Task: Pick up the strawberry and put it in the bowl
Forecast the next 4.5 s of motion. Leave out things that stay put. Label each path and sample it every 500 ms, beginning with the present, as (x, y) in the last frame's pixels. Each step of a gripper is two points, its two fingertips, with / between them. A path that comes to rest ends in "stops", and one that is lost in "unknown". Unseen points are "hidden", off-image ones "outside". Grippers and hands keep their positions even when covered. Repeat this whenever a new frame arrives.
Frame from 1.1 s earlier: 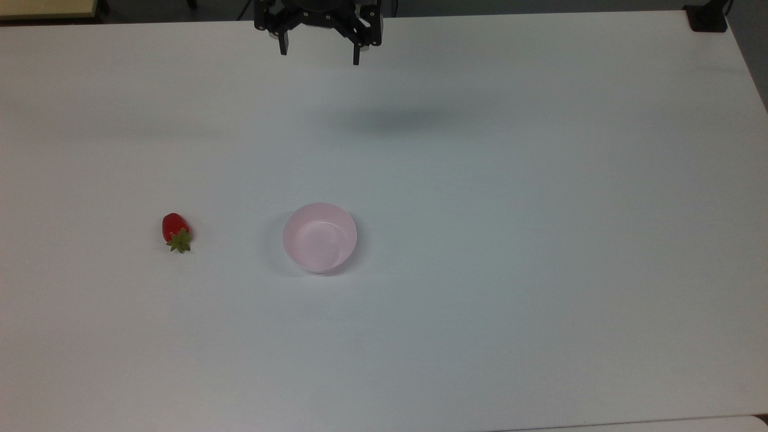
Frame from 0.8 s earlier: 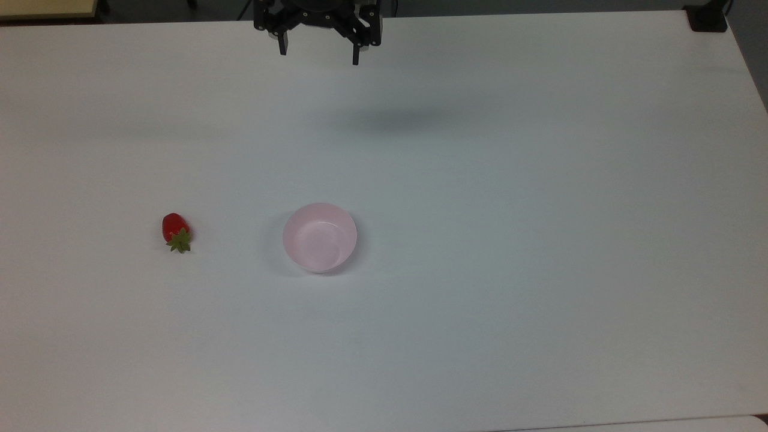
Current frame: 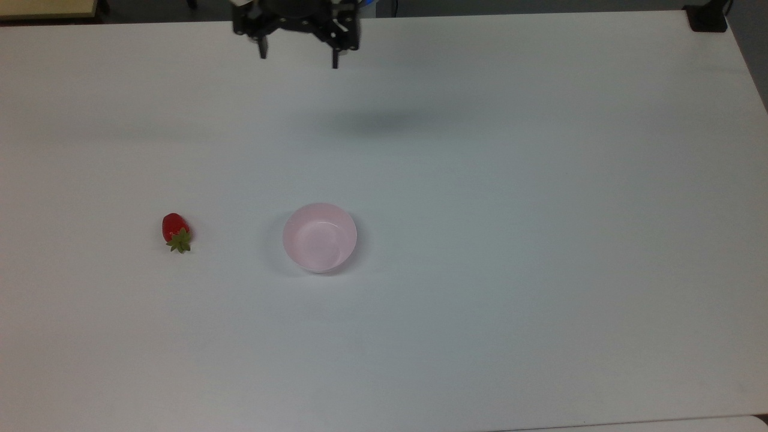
red strawberry: (176, 232) (176, 232) (176, 232) (176, 232) (172, 234) (209, 234) (287, 227) (312, 239) (320, 239) (322, 238)
gripper: (265, 55)/(330, 64) (171, 103)/(235, 104) (139, 167)/(199, 163) (149, 215)/(192, 212) (160, 234)/(189, 233) (196, 235)/(222, 234) (278, 223)/(305, 223) (279, 212)/(330, 213) (279, 106)/(343, 108) (250, 40)/(318, 47)

